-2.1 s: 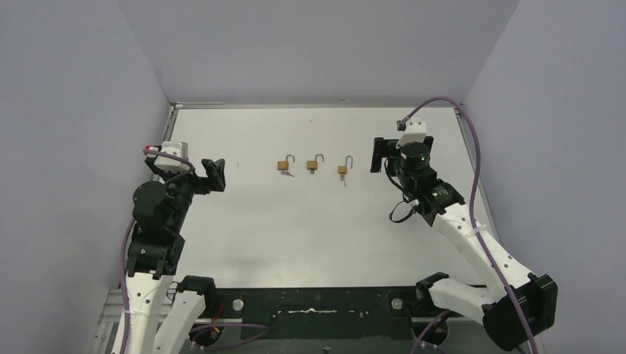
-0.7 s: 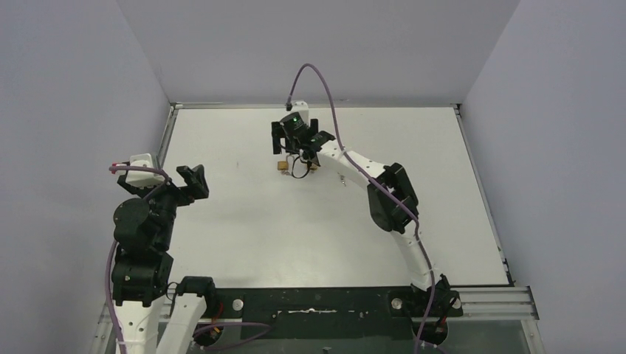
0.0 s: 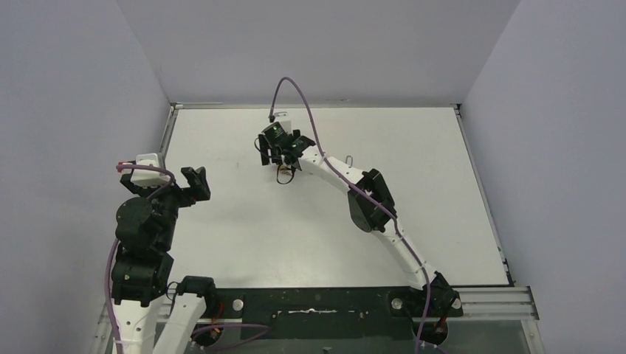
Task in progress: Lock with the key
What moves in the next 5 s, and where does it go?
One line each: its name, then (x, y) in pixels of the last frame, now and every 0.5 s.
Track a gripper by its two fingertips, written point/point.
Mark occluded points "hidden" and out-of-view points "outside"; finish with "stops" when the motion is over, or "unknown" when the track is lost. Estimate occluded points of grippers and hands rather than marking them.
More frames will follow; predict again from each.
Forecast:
large brass padlock: (285, 164) hidden hidden hidden hidden (285, 171) (292, 179) (293, 194) (284, 205) stops
silver keys on ring: (288, 174) hidden hidden hidden hidden (292, 183) (303, 193) (310, 207) (302, 217) stops
robot's left gripper: (167, 170)/(203, 166) (169, 170)/(205, 168) (169, 170)/(205, 169) (168, 171)/(204, 169) (168, 170)/(204, 169) (186, 167)/(220, 168) (236, 157)/(259, 174) (273, 167)/(276, 194) (284, 183)/(280, 209) (283, 191)/(280, 207) (282, 195)/(280, 207)
robot's right gripper: (270, 160)/(290, 157) (274, 166)/(292, 163) (274, 165)/(289, 162) (277, 166)/(289, 164) (279, 167)/(287, 165) (277, 177)/(285, 174) (295, 178)/(300, 174) (297, 196)/(298, 190) (287, 208)/(286, 203) stops

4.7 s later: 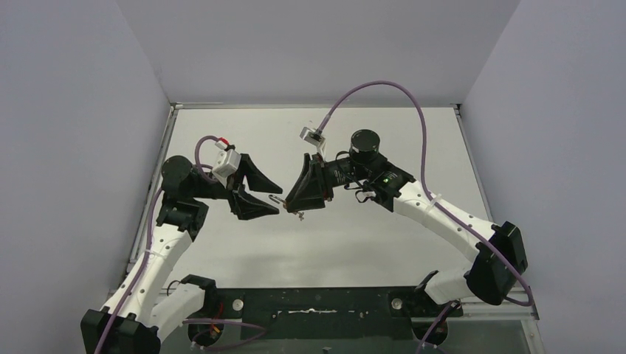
large brass padlock: (285, 204) (288, 204) (290, 205) (290, 202) (290, 182) (285, 149) (282, 135) (282, 134) (283, 132) (285, 131) (288, 130)
silver keys on ring: (300, 215) (303, 217) (305, 217) (305, 214) hidden (300, 133) (298, 132) (297, 129) (299, 132) (303, 136) (306, 134)
robot's left gripper: (282, 192)/(280, 208) (281, 197)/(280, 206) (281, 197)/(280, 204) (280, 201)/(280, 201) (280, 177)/(280, 177) (275, 148)/(275, 148) (269, 140)/(269, 140) (269, 140)/(269, 140) (271, 139)/(271, 139) (272, 135)/(272, 135) (264, 129)/(272, 142)
robot's right gripper: (287, 207)/(286, 202) (291, 207)/(290, 202) (293, 210)/(291, 205) (292, 210)/(291, 206) (293, 186)/(297, 164) (306, 161)/(307, 128) (299, 143)/(300, 113) (291, 133)/(289, 108) (285, 134)/(282, 120) (286, 132)/(285, 130) (293, 131)/(292, 129)

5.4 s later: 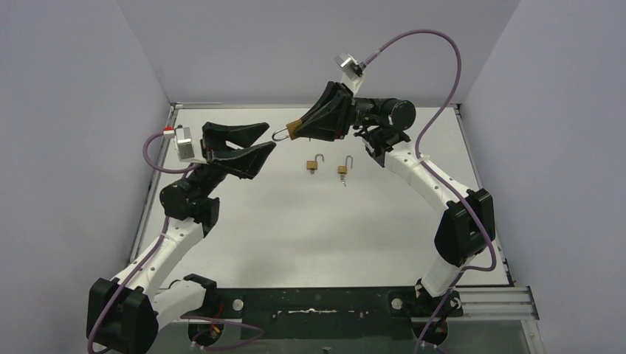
large brass padlock: (291, 130) (291, 130) (291, 131) (290, 132) (290, 133) (291, 131) (292, 129) (293, 129) (295, 126) (296, 122) (297, 119)
robot's left gripper: (267, 126)/(273, 140) (276, 131)/(278, 140) (275, 131)/(277, 140) (276, 135)/(277, 140) (278, 137)/(278, 141) (280, 138)/(280, 138) (282, 135)/(282, 135) (283, 134)/(283, 134) (286, 131)/(286, 131) (289, 127)/(289, 127) (289, 122)/(289, 122)

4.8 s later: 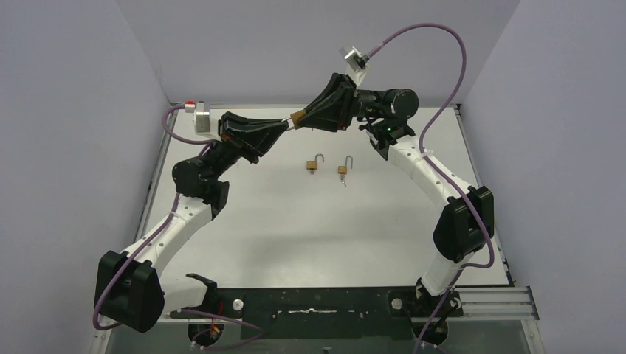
large brass padlock: (296, 120) (297, 117) (297, 116) (296, 119) (301, 125) (304, 131) (306, 130) (307, 129) (304, 126) (301, 130) (301, 131)
silver keys on ring: (312, 124) (312, 122) (313, 121) (311, 124) (315, 130) (319, 136) (321, 135) (321, 134) (317, 128) (315, 133) (315, 135)
robot's left gripper: (289, 124)/(289, 124) (291, 121)/(291, 121) (293, 120)/(293, 120) (291, 122)/(291, 122) (295, 129)/(295, 129) (296, 132)/(296, 132) (299, 132)/(299, 132) (299, 129)/(299, 129) (296, 126)/(296, 126) (294, 129)/(294, 129) (294, 131)/(294, 131)
robot's right gripper: (295, 123)/(295, 121) (295, 121)/(294, 119) (295, 120)/(294, 118) (295, 123)/(295, 121) (304, 129)/(303, 127) (306, 132)/(305, 130) (306, 133)/(305, 131) (310, 133)/(306, 126) (340, 127)/(340, 111) (317, 139)/(319, 126) (314, 136)/(315, 127)

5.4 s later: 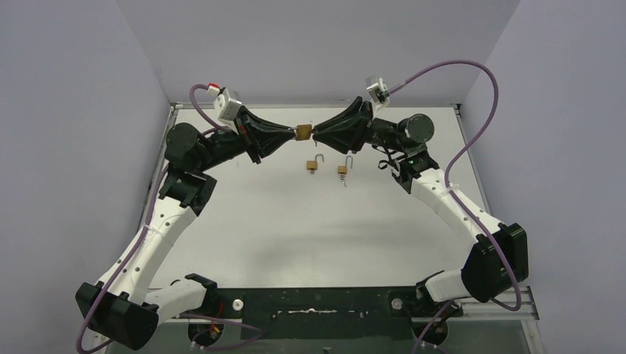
large brass padlock: (301, 132) (296, 131) (279, 134) (271, 154) (257, 167) (250, 179) (252, 177) stops
silver keys on ring: (315, 137) (316, 134) (319, 126) (298, 147) hidden hidden (271, 176) hidden (268, 180) stops
robot's left gripper: (294, 131)/(294, 131) (289, 130)/(289, 130) (273, 129)/(273, 129) (266, 151)/(266, 151) (253, 164)/(253, 164) (249, 175)/(249, 175) (250, 171)/(250, 171) (251, 171)/(254, 171) (245, 165)/(252, 165) (234, 149)/(243, 149) (231, 146)/(240, 146)
robot's right gripper: (313, 134)/(313, 130) (317, 130)/(317, 130) (329, 122)/(329, 122) (297, 148)/(297, 148) (296, 161)/(296, 161) (279, 171)/(279, 171) (272, 175)/(272, 175) (261, 175)/(273, 177) (287, 160)/(303, 161) (303, 159)/(319, 158) (311, 162)/(321, 161)

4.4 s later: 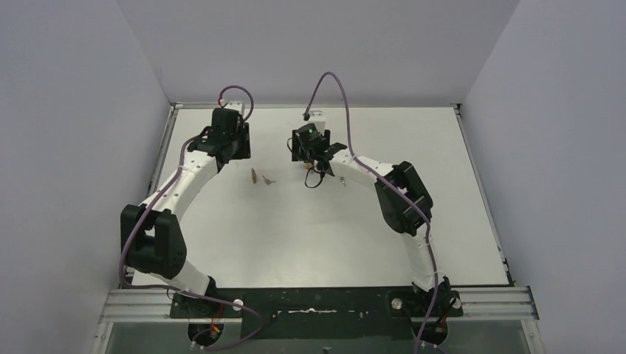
brass padlock with key: (314, 164) (314, 164) hidden (309, 180) (303, 165) (296, 180) (288, 194) (286, 193) (290, 193) (290, 175) (285, 138)
robot's left gripper: (236, 150)/(245, 150) (231, 145)/(240, 145) (231, 147)/(241, 147) (231, 143)/(241, 144) (256, 138)/(264, 149) (270, 159)/(270, 177) (275, 166)/(274, 183) (278, 176)/(276, 184) (278, 186)/(278, 186) (279, 179)/(279, 179) (276, 140)/(276, 140)
robot's right gripper: (300, 153)/(317, 152) (310, 162)/(322, 161) (310, 163)/(318, 163) (302, 179)/(310, 177) (297, 163)/(301, 160) (292, 176)/(292, 176) (285, 192)/(283, 191) (282, 190)/(280, 190) (285, 190)/(282, 189) (293, 160)/(305, 150) (304, 155)/(311, 122)

